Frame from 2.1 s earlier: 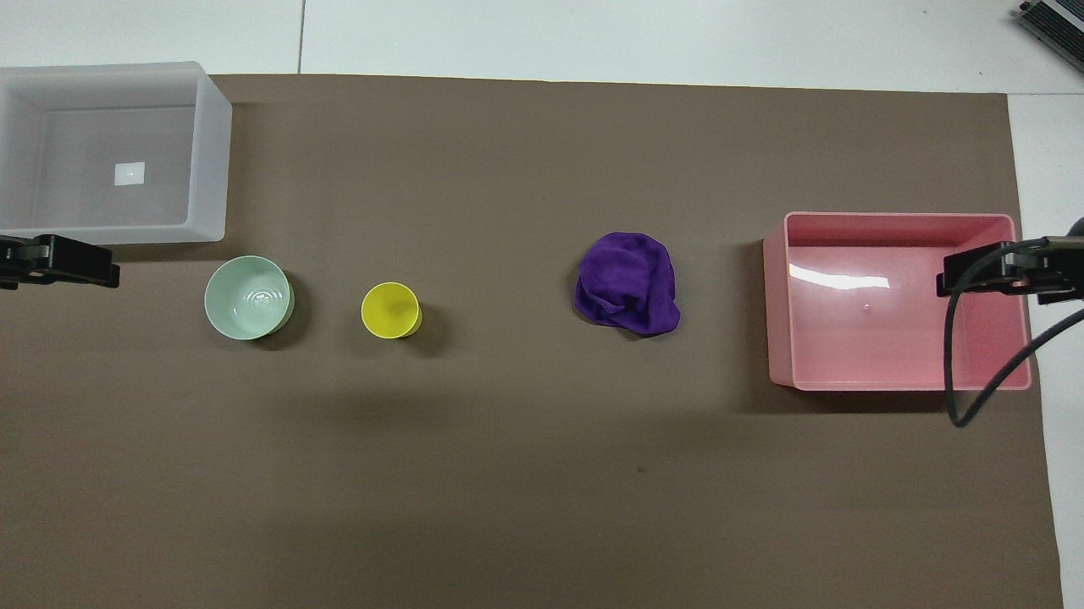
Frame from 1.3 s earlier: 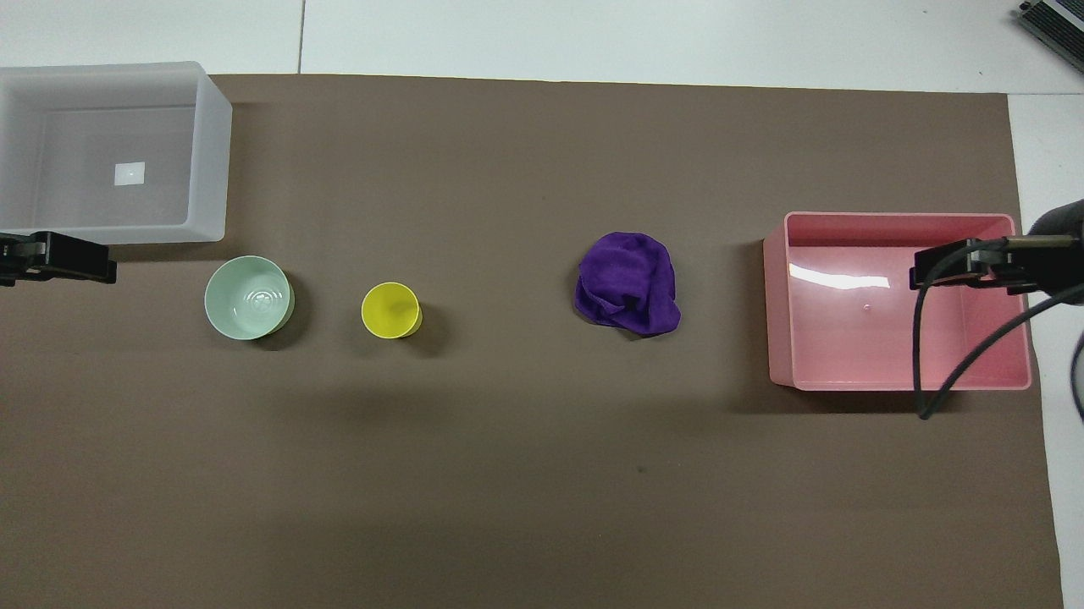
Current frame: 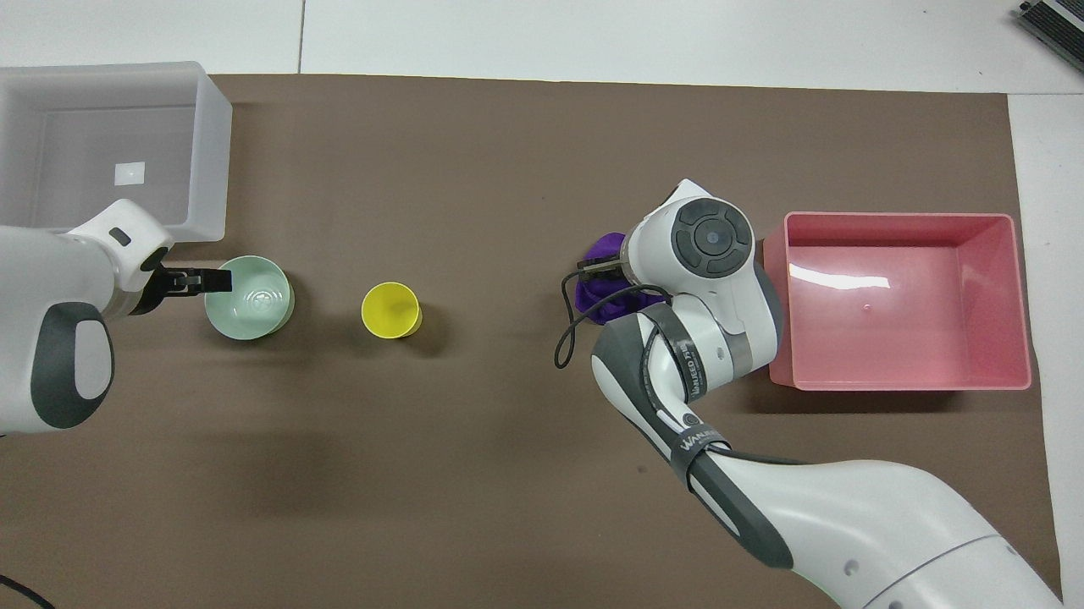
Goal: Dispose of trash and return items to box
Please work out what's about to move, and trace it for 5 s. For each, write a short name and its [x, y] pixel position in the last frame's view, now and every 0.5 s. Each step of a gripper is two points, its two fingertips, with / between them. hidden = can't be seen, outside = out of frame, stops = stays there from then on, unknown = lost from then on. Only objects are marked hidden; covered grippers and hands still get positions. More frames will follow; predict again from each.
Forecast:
pale green bowl: [249, 298] [249, 298] [243, 283] [198, 240] [132, 172] [123, 145] [135, 155] [135, 160] [135, 161] hidden [135, 161]
crumpled purple cloth: [627, 284] [627, 284] [644, 293] [693, 299] [802, 293] [907, 295] [898, 316] [880, 328] stops
robot's left gripper: [220, 281]/[155, 284] [239, 295]/[198, 297] [217, 288]/[214, 288] [153, 238]/[150, 238] [74, 166]/[72, 167] [83, 152]/[81, 152] [97, 164]/[95, 165] [112, 162]/[78, 168] [127, 157]/[59, 159] [233, 217]/[163, 214] [349, 274]/[285, 266]
robot's right gripper: [656, 264]/[598, 272] [651, 273]/[613, 279] [649, 289]/[644, 290] [702, 281]/[697, 282] [823, 268]/[817, 268] [963, 259]/[956, 260] [925, 301]/[920, 302] [890, 312]/[885, 312] [918, 302]/[864, 302] [932, 294]/[859, 283] [1028, 289]/[936, 274]

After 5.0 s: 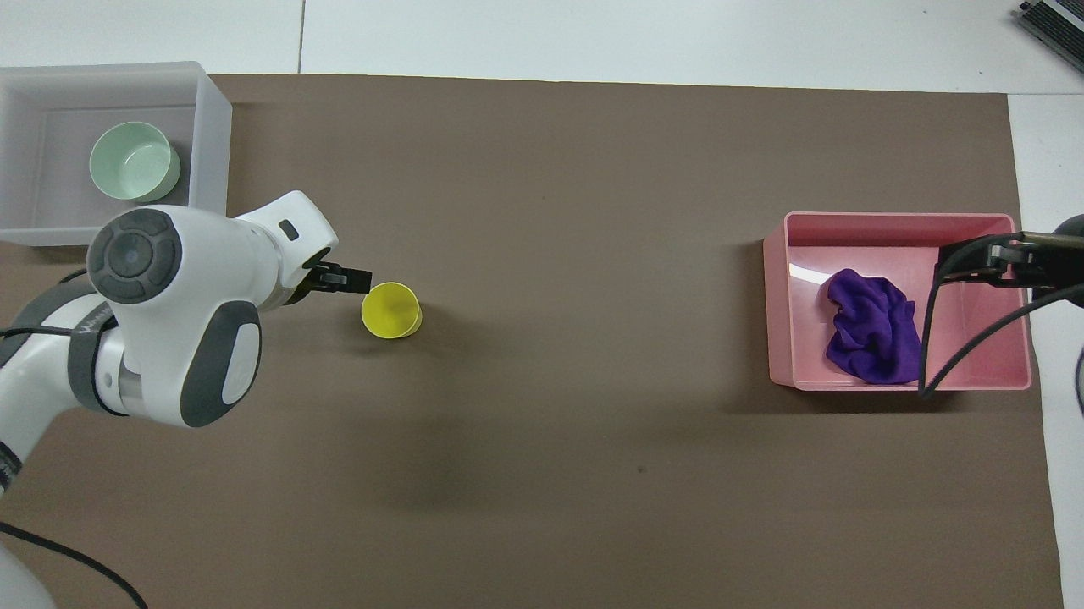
yellow cup: [391, 311] [391, 311] [388, 300] [276, 208] [172, 155] [126, 143] [124, 153] stops
robot's left gripper: [353, 277]/[289, 269] [390, 305]/[336, 299] [367, 300]/[365, 300] [253, 215]/[251, 215] [125, 153]/[123, 153] [82, 146]/[80, 146] [97, 162]/[95, 163] [107, 158]/[84, 165] [101, 148]/[31, 151] [190, 204]/[116, 198] [197, 271]/[117, 264]
robot's right gripper: [1034, 290]/[941, 275] outside/[983, 291] [1072, 306]/[973, 291] [1064, 312]/[966, 299] stops

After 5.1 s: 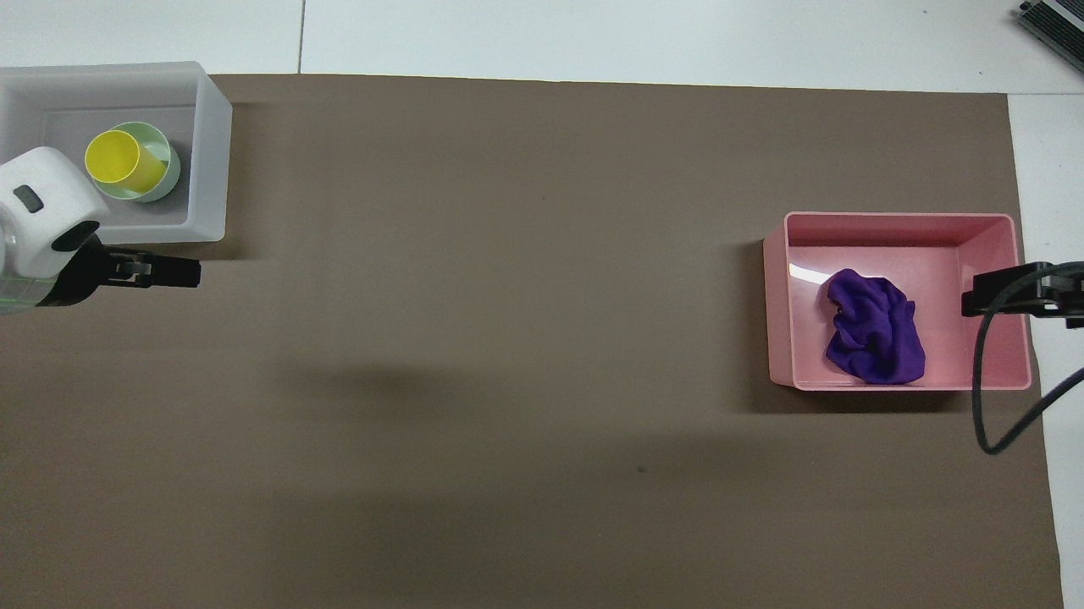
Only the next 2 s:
robot's left gripper: [188, 272]/[107, 266] [141, 251]/[51, 244] [135, 265]/[45, 259] [126, 270]/[35, 265] [119, 268]/[26, 266]

